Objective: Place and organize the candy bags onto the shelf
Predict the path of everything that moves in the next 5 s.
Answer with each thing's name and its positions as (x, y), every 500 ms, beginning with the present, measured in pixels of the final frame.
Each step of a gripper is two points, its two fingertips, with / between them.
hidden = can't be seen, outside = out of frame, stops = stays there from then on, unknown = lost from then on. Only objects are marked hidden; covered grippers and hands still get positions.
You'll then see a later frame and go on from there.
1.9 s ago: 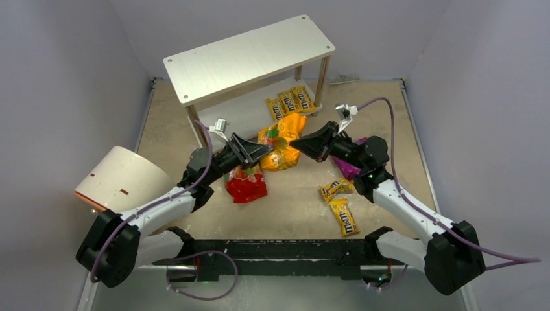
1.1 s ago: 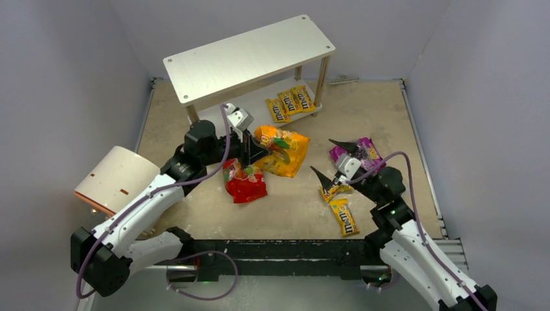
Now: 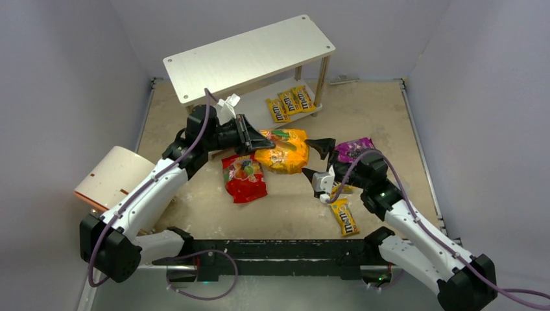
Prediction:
orange candy bag: (283, 151) (284, 155) (284, 153) (282, 152) (268, 134) (253, 116) (247, 113) (248, 116) (248, 118) (251, 117) (256, 115)
robot's left gripper: (273, 144)/(274, 143) (275, 147)/(275, 146) (271, 150)/(273, 147) (234, 152)/(253, 143) (176, 144)/(199, 141) (171, 151)/(197, 149) (173, 153)/(199, 151) stops
robot's right gripper: (300, 168)/(304, 142) (291, 167)/(295, 141) (292, 157)/(293, 150) (295, 161)/(295, 156) (275, 145)/(276, 141) (263, 116)/(265, 113) (251, 121)/(253, 117) (248, 132)/(258, 114) (236, 146)/(246, 123) (233, 139)/(242, 125) (233, 125)/(242, 117)

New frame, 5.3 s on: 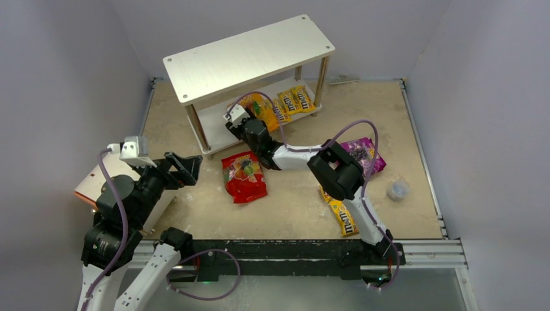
purple candy bag: (357, 158) (357, 158) (357, 158) (356, 158) (355, 159) (337, 162) (318, 165) (301, 170) (292, 176) (288, 179) (282, 177)
robot's left gripper: (174, 157)/(200, 155) (173, 159)/(199, 158) (175, 161)/(201, 160) (207, 159)/(229, 161) (218, 159)/(238, 161) (222, 157)/(241, 159) (230, 158)/(248, 157) (247, 168)/(262, 163) (262, 180)/(277, 168) (272, 184)/(286, 169) (279, 177)/(282, 174)
robot's right gripper: (236, 121)/(246, 113) (235, 118)/(255, 106) (255, 117)/(280, 105) (319, 134)/(344, 138) (332, 154)/(354, 156) (340, 157)/(352, 157) (338, 147)/(338, 147) (295, 172)/(296, 171) (289, 179)/(289, 179) (280, 187)/(280, 187) (279, 191)/(280, 187)

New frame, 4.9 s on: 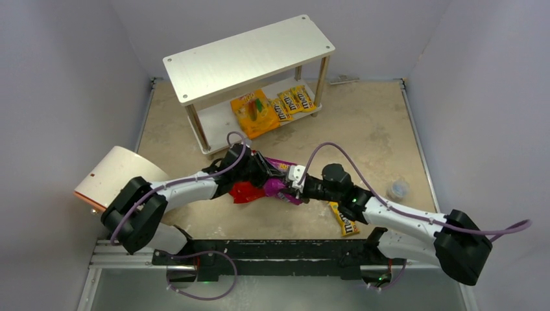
purple candy bag: (283, 180) (277, 162) (259, 161) (255, 158) (254, 158) (257, 160) (235, 139) (223, 128) (221, 125) stops
robot's left gripper: (278, 178)/(282, 174) (275, 155)/(278, 155) (257, 153)/(259, 156) (254, 152)/(256, 155) (243, 144)/(255, 151) (199, 159)/(220, 153) (179, 168)/(200, 161) (174, 172)/(196, 164) (176, 172)/(197, 165) stops
robot's right gripper: (279, 189)/(279, 188) (276, 196)/(285, 170) (278, 174)/(289, 160) (261, 167)/(267, 155) (259, 160)/(259, 159) (265, 163)/(267, 162) (236, 138)/(238, 137) (227, 128)/(230, 127) (220, 123)/(222, 122) (221, 116)/(237, 110) (227, 130)/(241, 117)

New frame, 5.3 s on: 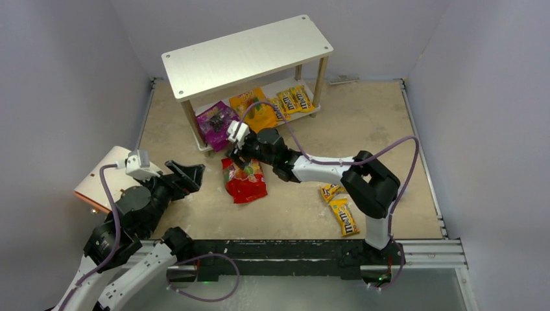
red candy bag: (244, 177) (244, 177) (244, 177) (244, 177) (244, 177) (244, 177) (244, 177) (245, 177) (254, 182) (262, 171) (268, 156)
robot's left gripper: (180, 171)/(202, 165) (180, 171)/(203, 164) (178, 173)/(201, 165) (177, 175)/(199, 167) (176, 175)/(199, 167) (190, 173)/(213, 166) (212, 188)/(234, 179) (214, 186)/(236, 177) (212, 182)/(234, 173) (244, 162)/(260, 163) (244, 155)/(261, 159)
robot's right gripper: (226, 152)/(235, 135) (219, 144)/(226, 127) (213, 139)/(220, 124) (209, 137)/(215, 126) (208, 142)/(217, 128) (234, 146)/(253, 128) (254, 166)/(271, 163) (245, 176)/(261, 174) (254, 178)/(257, 176) (273, 170)/(276, 166) (273, 156)/(276, 153)

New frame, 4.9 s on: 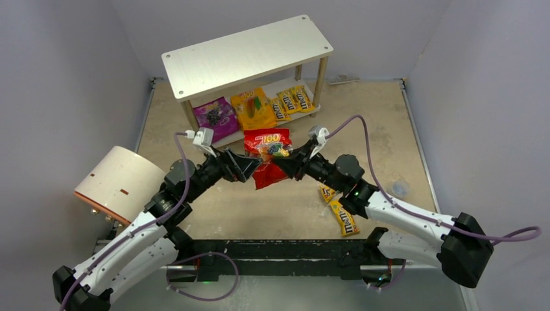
red candy bag: (268, 157) (270, 149) (270, 148) (262, 154) (269, 131) (262, 87) (225, 55) (197, 58) (191, 61) (187, 63) (192, 61)
robot's left gripper: (245, 156)/(261, 159) (247, 158)/(264, 161) (255, 156)/(262, 159) (254, 161)/(256, 161) (267, 133)/(269, 134) (273, 85)/(275, 86) (217, 61)/(219, 61) (179, 65)/(184, 64) (158, 76)/(180, 70) (136, 66)/(161, 55) (164, 57)/(172, 53)
robot's right gripper: (273, 157)/(276, 154) (274, 150)/(277, 147) (275, 149)/(278, 147) (273, 149)/(290, 136) (313, 139)/(338, 139) (319, 141)/(346, 143) (318, 142)/(345, 144) (319, 142)/(345, 144) stops

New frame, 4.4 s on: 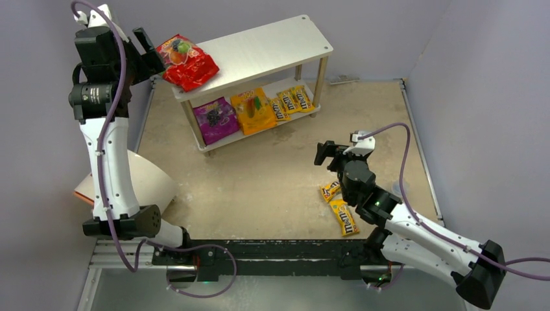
red candy bag: (187, 63) (191, 62) (198, 57) (201, 58) (202, 58) (202, 60) (201, 67) (205, 74) stops
robot's left gripper: (135, 68)/(161, 57) (160, 59)/(171, 53) (180, 49)/(181, 48) (184, 49)/(186, 49) (164, 44)/(186, 41) (159, 24)/(186, 24) (192, 38)/(216, 37) (194, 47)/(221, 50) (179, 26)/(210, 27) (197, 112)/(218, 118) (217, 172)/(233, 176)
robot's right gripper: (320, 143)/(347, 145) (322, 142)/(349, 145) (322, 142)/(349, 145) (321, 142)/(348, 145) (321, 143)/(348, 145) (317, 145)/(344, 146) (310, 135)/(336, 136) (307, 131)/(333, 130) (292, 113)/(316, 111) (289, 113)/(310, 107) (282, 106)/(301, 99)

